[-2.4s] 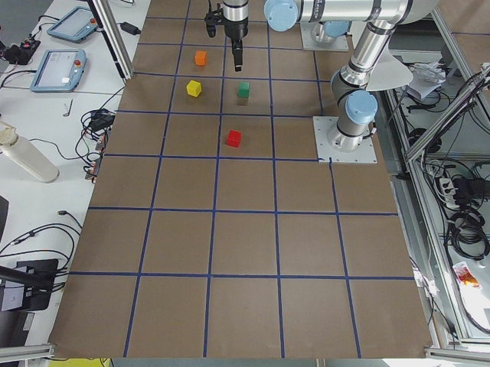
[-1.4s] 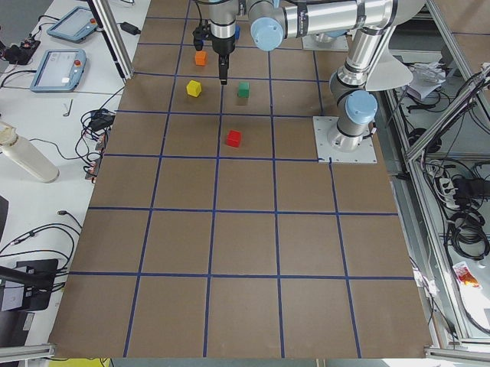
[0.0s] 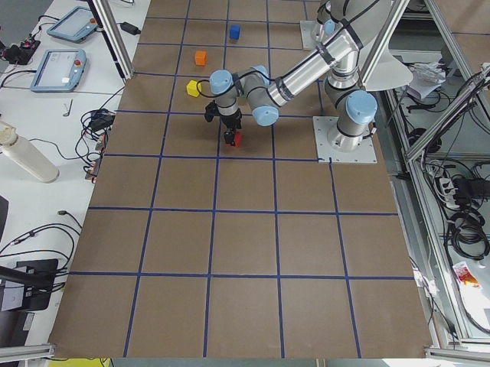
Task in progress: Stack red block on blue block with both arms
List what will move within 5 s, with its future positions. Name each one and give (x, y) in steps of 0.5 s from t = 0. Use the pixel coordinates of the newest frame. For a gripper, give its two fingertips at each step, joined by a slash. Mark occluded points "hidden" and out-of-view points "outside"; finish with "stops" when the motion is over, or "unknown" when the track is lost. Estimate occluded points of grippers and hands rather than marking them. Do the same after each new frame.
red block: (234, 138) (231, 139) (228, 127) (224, 94) (227, 79) (232, 69) (237, 60) stops
left gripper: (230, 144)/(234, 134) (229, 143)/(232, 136) (228, 130)/(229, 124) (226, 96)/(225, 91) (230, 81)/(228, 76) (235, 72)/(233, 66) (239, 63)/(238, 57) (235, 65)/(234, 59) (230, 68)/(229, 61) stops

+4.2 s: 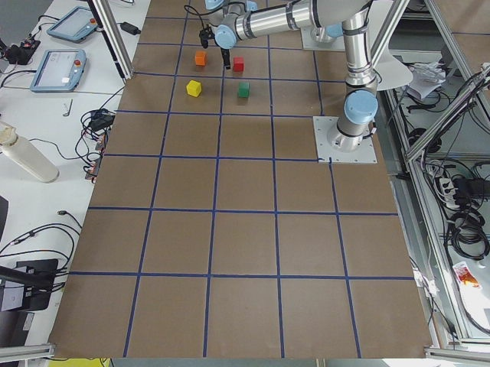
left gripper: (228, 69)/(227, 61) (231, 70)/(230, 62) (233, 71)/(233, 64) (235, 73)/(235, 65) stops
right gripper: outside outside (243, 47)/(242, 40) (241, 58)/(240, 51) (240, 67)/(239, 60) (239, 65)/(238, 60) (237, 56)/(237, 50) (235, 46)/(235, 41) (234, 35)/(234, 30) (234, 26)/(234, 21) (234, 25)/(234, 20)

